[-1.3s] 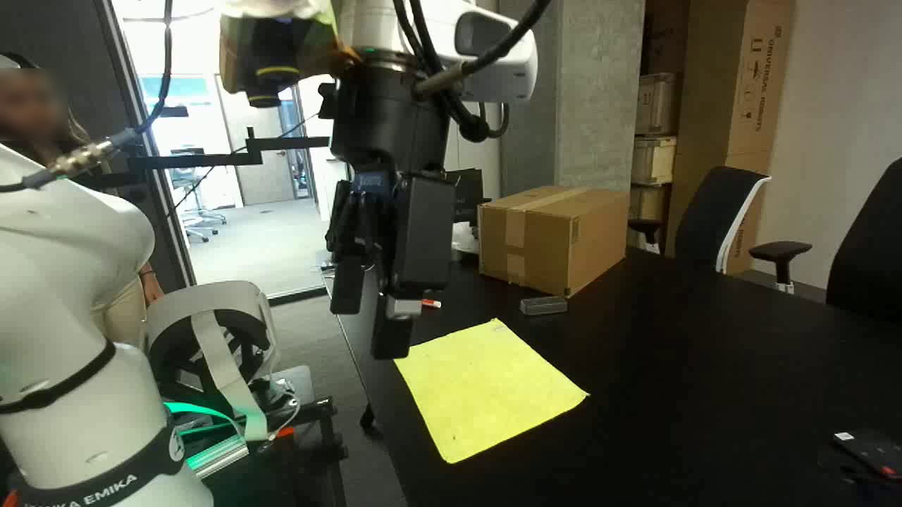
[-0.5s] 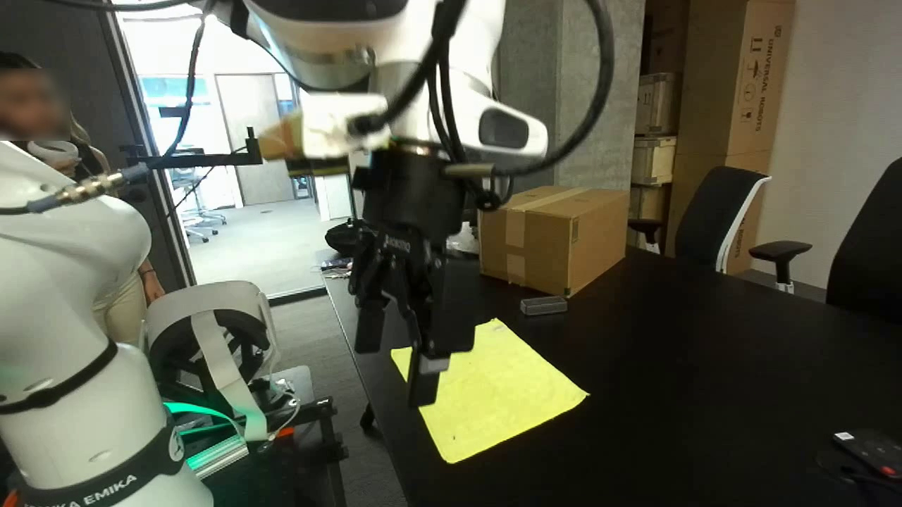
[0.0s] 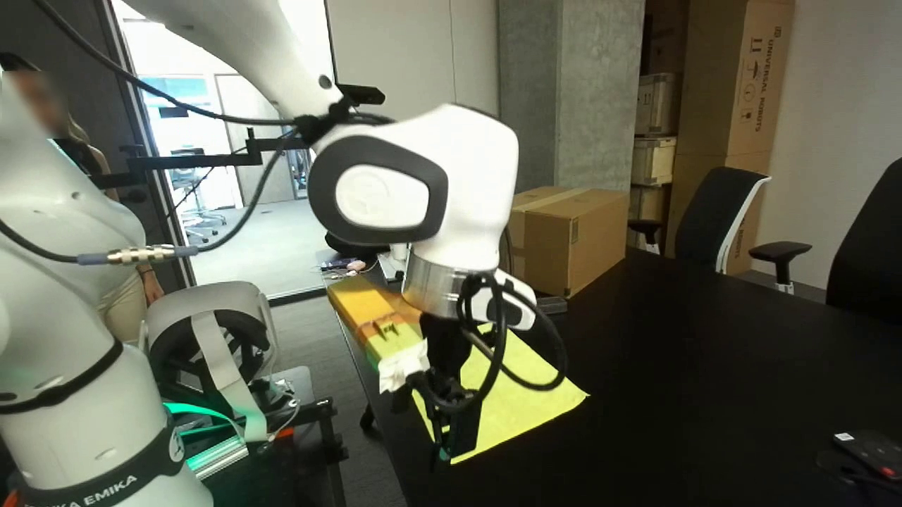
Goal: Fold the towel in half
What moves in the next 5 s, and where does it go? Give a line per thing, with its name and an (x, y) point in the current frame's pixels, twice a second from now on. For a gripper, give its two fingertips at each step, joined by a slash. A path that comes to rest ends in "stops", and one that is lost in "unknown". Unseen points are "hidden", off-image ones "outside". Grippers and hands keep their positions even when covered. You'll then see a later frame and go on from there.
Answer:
gripper: (439, 468)/(401, 414) (435, 484)/(417, 428) (435, 473)/(418, 424) (454, 462)/(434, 420) (459, 456)/(440, 415) (460, 462)/(444, 421) (468, 472)/(451, 431) (471, 471)/(454, 431) (469, 469)/(455, 435) (467, 464)/(456, 437) (463, 454)/(457, 441)

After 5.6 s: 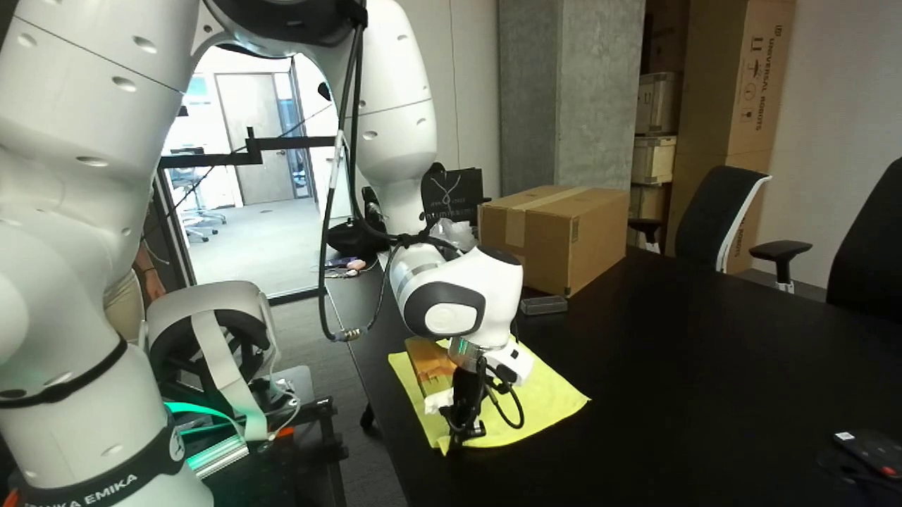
yellow towel: (486, 390) (489, 387) (494, 381) (497, 376) (501, 375) stops
gripper: (455, 448)/(454, 446) (468, 427)/(467, 425) (493, 396)/(492, 395) (520, 378)/(519, 377) (552, 371)/(551, 370) (567, 368)/(566, 367) (578, 361)/(563, 351) (530, 375)/(499, 357) (463, 389)/(426, 374) (433, 391)/(390, 383) (433, 376)/(390, 379)

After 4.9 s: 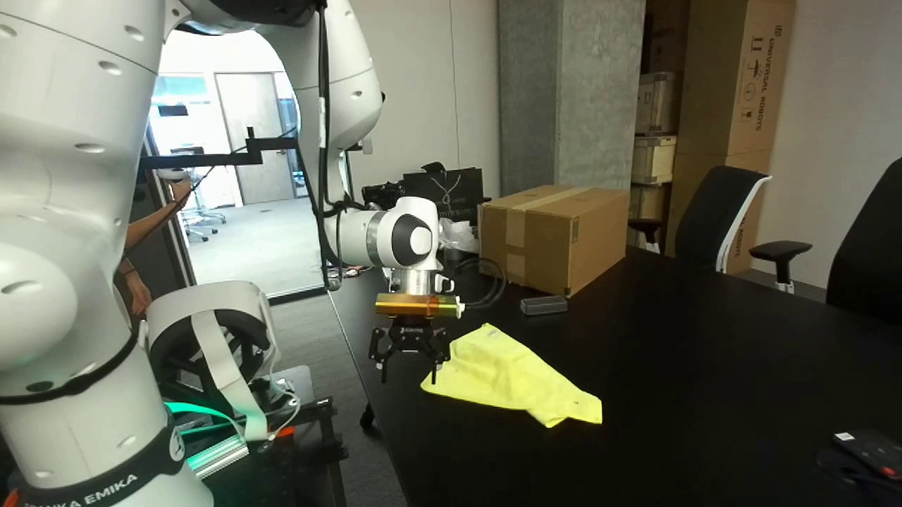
gripper: (433, 382)/(387, 382) (432, 361)/(392, 368) (444, 363)/(405, 369) (447, 380)/(407, 383) (446, 383)/(407, 387) (452, 385)/(422, 388) (444, 387)/(436, 388) (448, 388)/(446, 389) (450, 374)/(449, 375) (456, 352)/(454, 352) (469, 328)/(467, 329)

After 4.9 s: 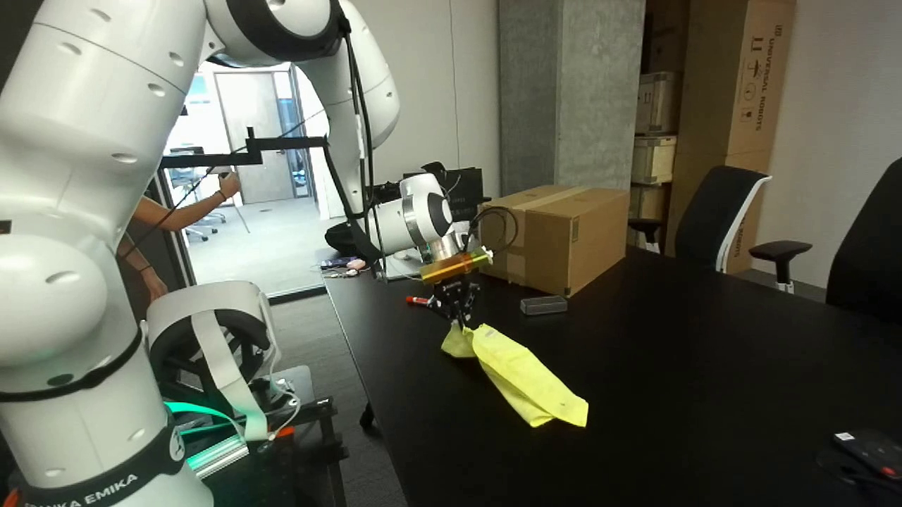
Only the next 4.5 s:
gripper: (467, 330)/(465, 331) (479, 319)/(478, 320) (491, 308)/(490, 309) (496, 306)/(493, 307) (499, 299)/(479, 305) (540, 295)/(504, 304) (590, 315)/(541, 320) (541, 314)/(492, 308) (448, 246)/(413, 239) (403, 190)/(374, 187)

